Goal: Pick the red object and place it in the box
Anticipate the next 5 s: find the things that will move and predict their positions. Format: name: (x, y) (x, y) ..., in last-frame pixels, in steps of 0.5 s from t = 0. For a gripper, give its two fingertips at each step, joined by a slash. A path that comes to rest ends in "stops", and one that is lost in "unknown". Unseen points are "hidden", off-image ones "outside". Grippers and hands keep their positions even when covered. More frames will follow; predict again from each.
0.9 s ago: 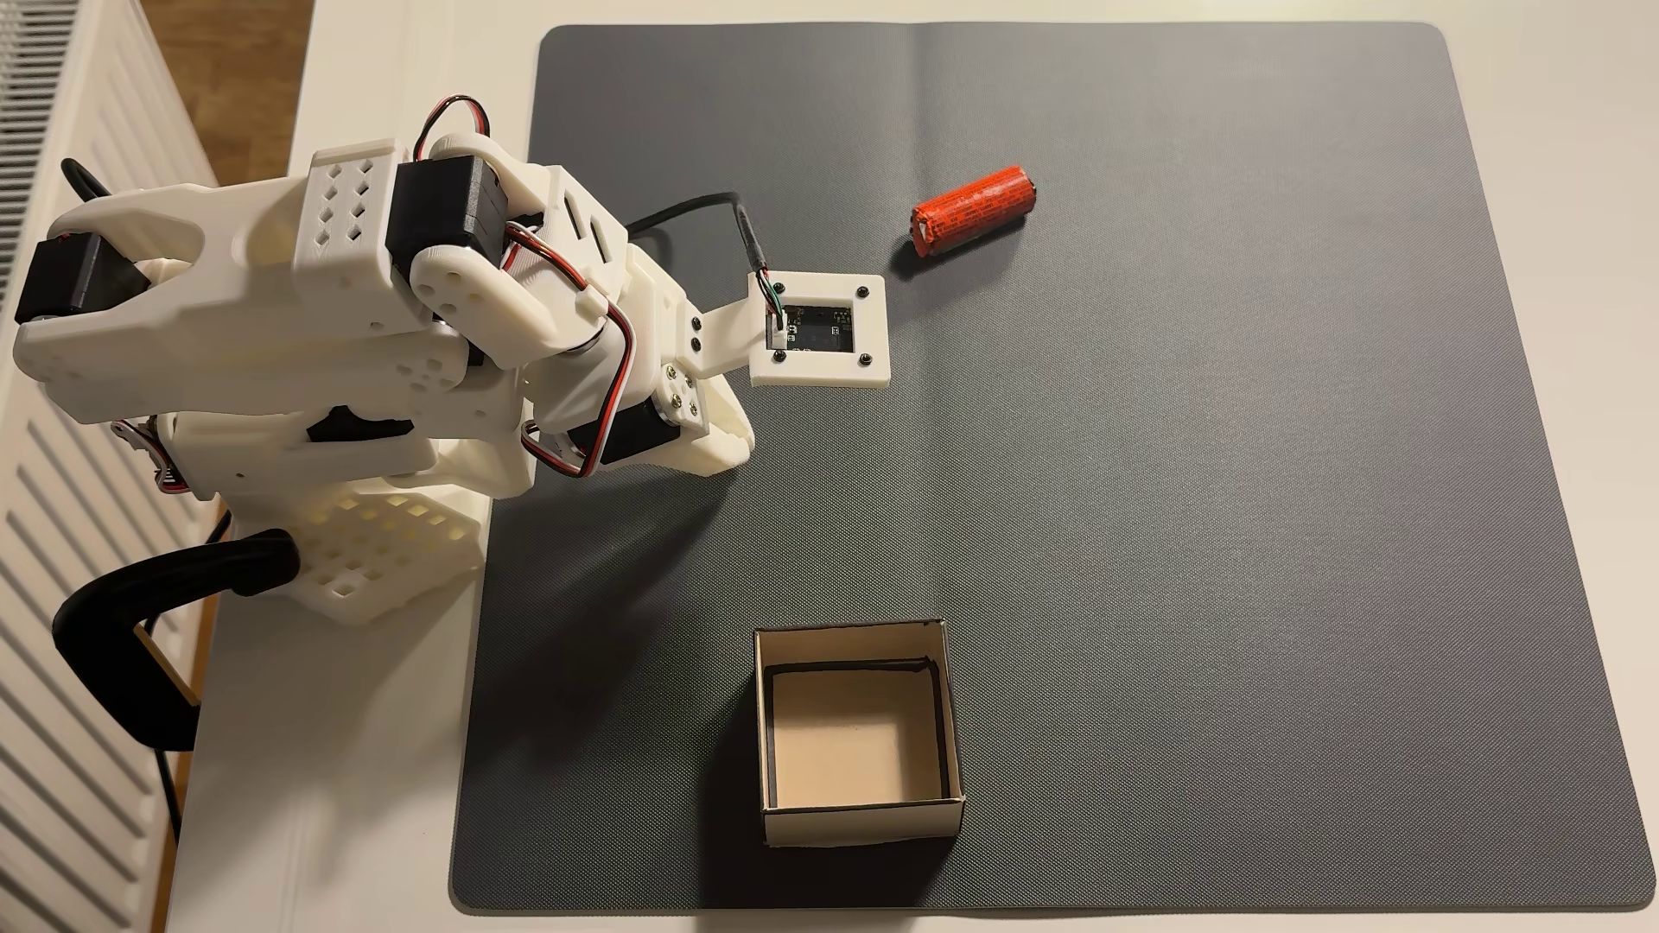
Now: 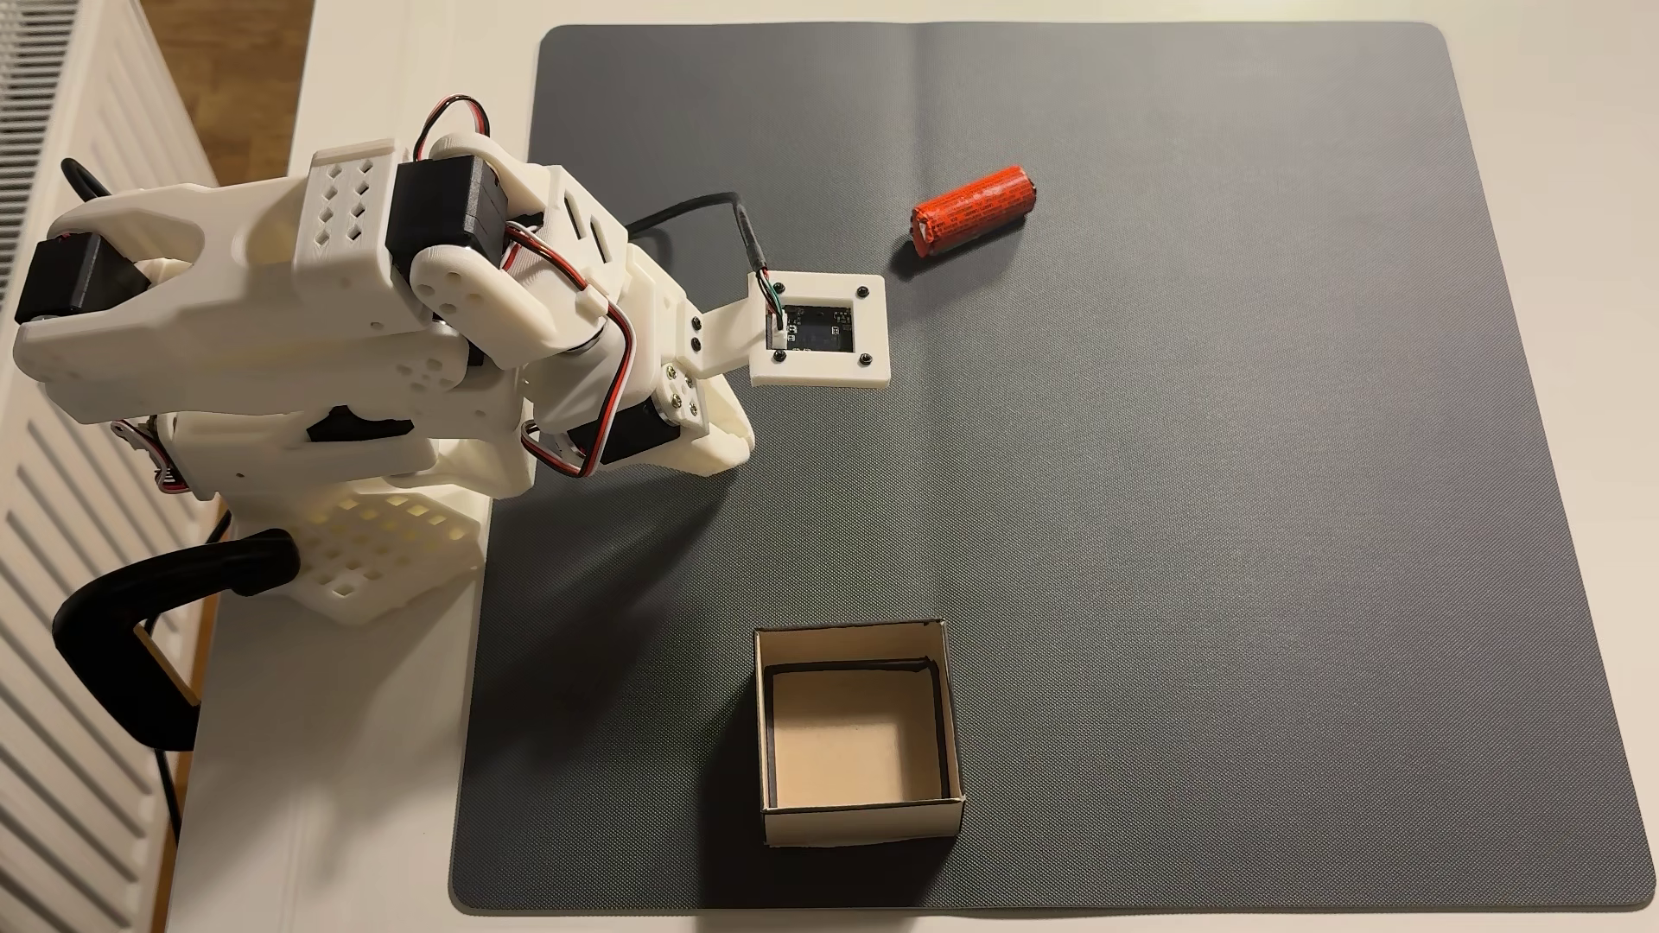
red cylindrical battery: (972, 210) (972, 210) (972, 210) (972, 210) (972, 210) (972, 210) (972, 210) (972, 210) (974, 208) (999, 183) (1025, 201)
gripper: (794, 462)/(794, 462) (794, 462)/(794, 462) (948, 297)/(948, 297) (929, 124)/(929, 124) (925, 162)/(925, 162) (1014, 174)/(953, 207) (1035, 171)/(972, 205) (1017, 183)/(954, 216) (1026, 195)/(989, 214) (1042, 165)/(1021, 177) (1081, 226)/(1061, 245)

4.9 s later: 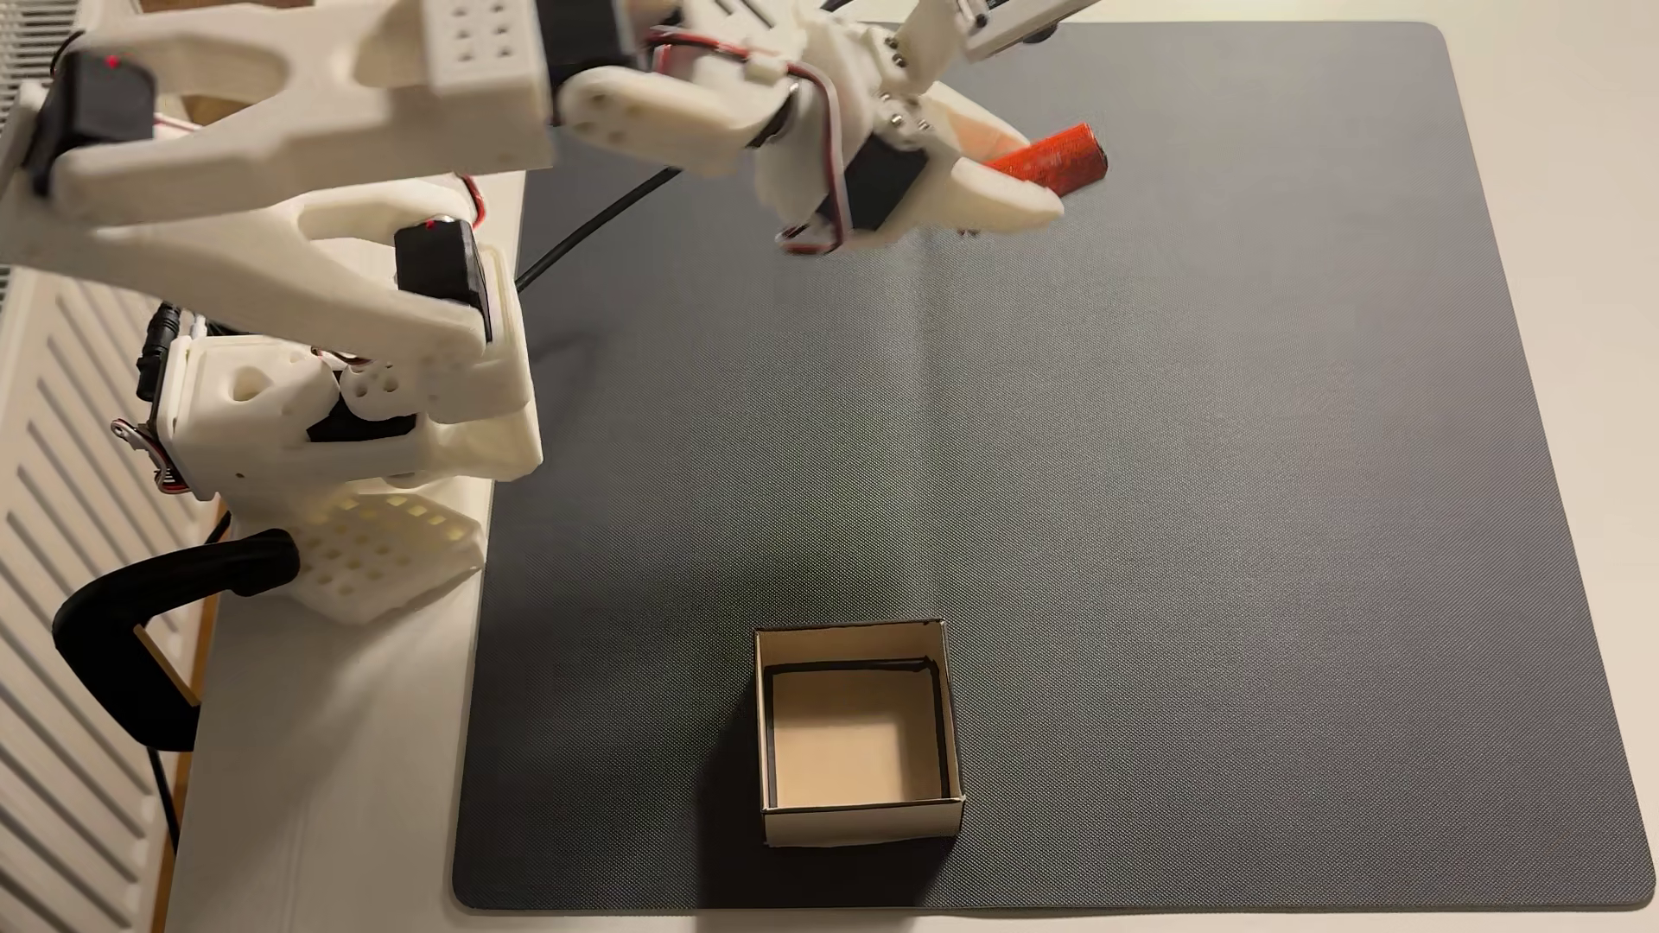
red cylindrical battery: (1037, 171) (950, 398) (878, 573) (855, 610) (862, 663) (868, 712) stops
gripper: (1087, 184)/(1067, 202) (965, 479)/(949, 493) (902, 581)/(886, 592) (888, 599)/(868, 611) (872, 625)/(850, 637) (893, 596)/(857, 614) (956, 360)/(956, 360) (911, 415)/(911, 415) (825, 467)/(825, 467) (793, 475)/(793, 475) (792, 475)/(792, 475)

